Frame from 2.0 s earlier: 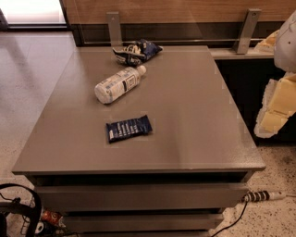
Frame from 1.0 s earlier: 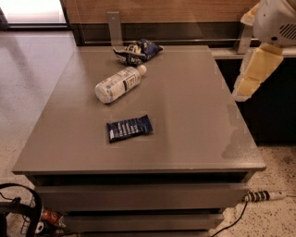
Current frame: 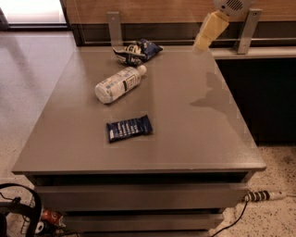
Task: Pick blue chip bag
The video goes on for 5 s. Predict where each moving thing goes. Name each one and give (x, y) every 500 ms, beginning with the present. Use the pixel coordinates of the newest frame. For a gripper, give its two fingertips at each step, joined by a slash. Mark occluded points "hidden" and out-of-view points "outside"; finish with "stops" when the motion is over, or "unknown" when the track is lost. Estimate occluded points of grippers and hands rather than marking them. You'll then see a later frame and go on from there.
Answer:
blue chip bag: (138, 52) (138, 52) (138, 52) (138, 52) (138, 52) (138, 52) (138, 52) (137, 52) (136, 53) (133, 52) (131, 51)
robot gripper with yellow fingers: (198, 52)/(195, 47) (186, 50)/(185, 43) (179, 51)/(179, 43) (167, 55)/(167, 46) (154, 59)/(155, 49) (142, 62)/(145, 51) (134, 63)/(137, 50) (129, 61)/(131, 48) (122, 62)/(125, 48) (121, 65)/(124, 50) (122, 63)/(124, 53)

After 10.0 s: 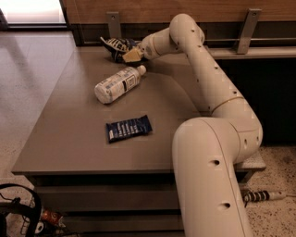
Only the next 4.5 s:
blue chip bag: (127, 50) (127, 50) (127, 50) (127, 50) (127, 50) (127, 50) (127, 50) (125, 41) (123, 36) (122, 32)
robot gripper with yellow fingers: (123, 60)/(124, 56) (123, 60)/(124, 56) (123, 60)/(124, 56) (123, 60)/(124, 56) (123, 60)/(124, 56) (123, 60)/(124, 56) (123, 60)/(124, 56) (123, 49)/(124, 45) (122, 45)/(123, 41) (121, 41)/(122, 37)

